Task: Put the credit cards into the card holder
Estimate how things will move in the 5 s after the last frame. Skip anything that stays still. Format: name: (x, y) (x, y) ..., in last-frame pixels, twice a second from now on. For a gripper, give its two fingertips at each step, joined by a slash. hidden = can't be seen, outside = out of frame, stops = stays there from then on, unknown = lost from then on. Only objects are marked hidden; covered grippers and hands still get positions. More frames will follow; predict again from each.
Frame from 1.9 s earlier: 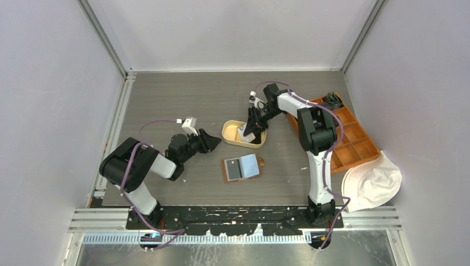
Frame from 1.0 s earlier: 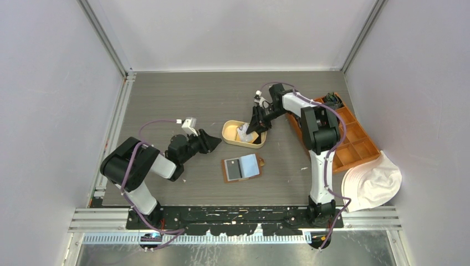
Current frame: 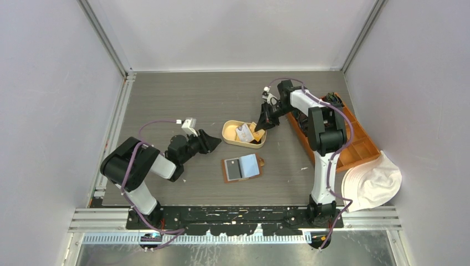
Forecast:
orange credit card: (257, 132) (259, 129) (265, 126) (256, 124) (250, 124) (244, 126) (247, 148) (247, 154) (246, 154) (234, 162) (235, 167)
robot's left gripper: (215, 138)/(220, 139) (216, 138)/(220, 138) (222, 140)/(224, 141) (232, 141)/(236, 143) (249, 133)/(251, 134) (249, 135)/(249, 136) (247, 158)/(248, 158) (243, 159)/(246, 164) (245, 157)/(245, 157) (231, 167)/(231, 167) (233, 170)/(233, 170)
robot's right gripper: (256, 131)/(256, 131) (260, 129)/(260, 129) (265, 126)/(266, 126) (256, 123)/(256, 123) (246, 124)/(246, 124) (247, 127)/(248, 126) (246, 148)/(246, 139) (244, 149)/(244, 149) (242, 150)/(242, 149) (259, 162)/(259, 148) (265, 173)/(261, 162)

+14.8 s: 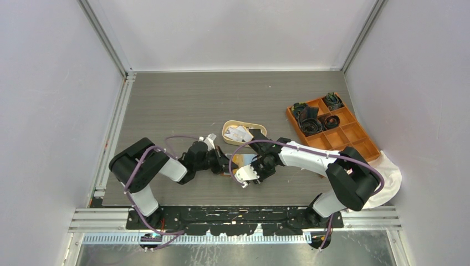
robot's right gripper: (262, 176)/(258, 172) (262, 176)/(258, 172) (262, 176)/(258, 171) (263, 177)/(259, 170) (250, 168)/(250, 167) (243, 161)/(243, 161) (237, 155)/(237, 155) (231, 153)/(231, 153) (227, 158)/(228, 158) (230, 160)/(231, 160) (233, 162)/(233, 162)

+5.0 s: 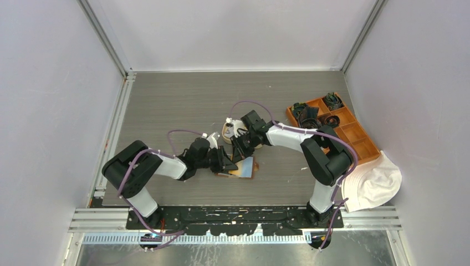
robot's right gripper: (233, 162)/(233, 162) (228, 154)/(228, 154) (226, 159)/(226, 159) (230, 161)/(230, 161) (233, 163)/(233, 163) (238, 152)/(238, 152) (258, 189)/(258, 188) (256, 185)/(256, 184) (255, 181)/(255, 180) stops

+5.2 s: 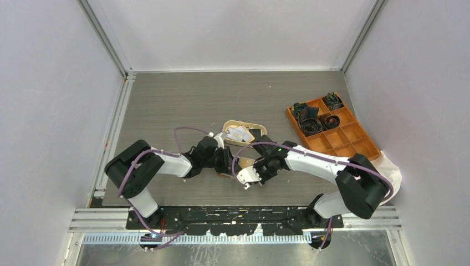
robot's left gripper: (239, 170)/(241, 169) (229, 155)/(234, 156) (206, 161)/(219, 163) (212, 169)/(221, 169) (207, 163)/(219, 164) (205, 163)/(218, 164) (212, 166)/(220, 167) (226, 167)/(230, 167) stops
robot's right gripper: (260, 176)/(260, 176) (255, 177)/(254, 176) (251, 184)/(251, 183) (258, 169)/(258, 168) (245, 164)/(251, 148) (242, 165)/(248, 159) (245, 162)/(251, 159) (245, 162)/(252, 159) (245, 158)/(249, 158) stops

